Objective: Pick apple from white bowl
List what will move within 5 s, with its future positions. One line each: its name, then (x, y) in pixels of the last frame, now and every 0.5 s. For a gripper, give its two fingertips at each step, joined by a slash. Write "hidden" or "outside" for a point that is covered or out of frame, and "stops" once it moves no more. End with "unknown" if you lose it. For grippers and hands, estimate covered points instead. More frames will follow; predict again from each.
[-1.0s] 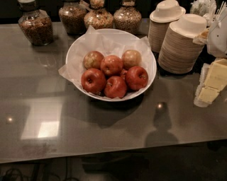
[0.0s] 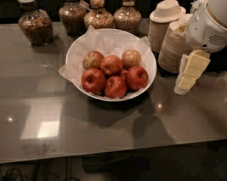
robot gripper: (180, 92)/(172, 34) (171, 90)/(165, 35) (161, 88)/(158, 35) (159, 87)/(155, 34) (151, 83)/(147, 31) (142, 78)/(138, 31) (132, 74)/(128, 34) (124, 72)/(120, 38) (117, 72)/(112, 45) (114, 72)/(109, 49) (113, 72)/(108, 52)

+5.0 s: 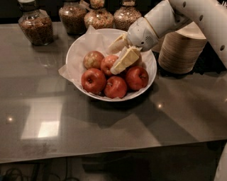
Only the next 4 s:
light red apple: (112, 65) (111, 65) (111, 65) (111, 65) (111, 65) (111, 65) (111, 61) (112, 55) (112, 48)
robot gripper: (113, 72)/(108, 52) (114, 73)/(107, 55) (114, 73)/(107, 56) (113, 73)/(107, 56) (112, 73)/(107, 57) (112, 73)/(107, 57) (113, 70)/(107, 52) (114, 65)/(108, 45) (115, 58)/(110, 35)

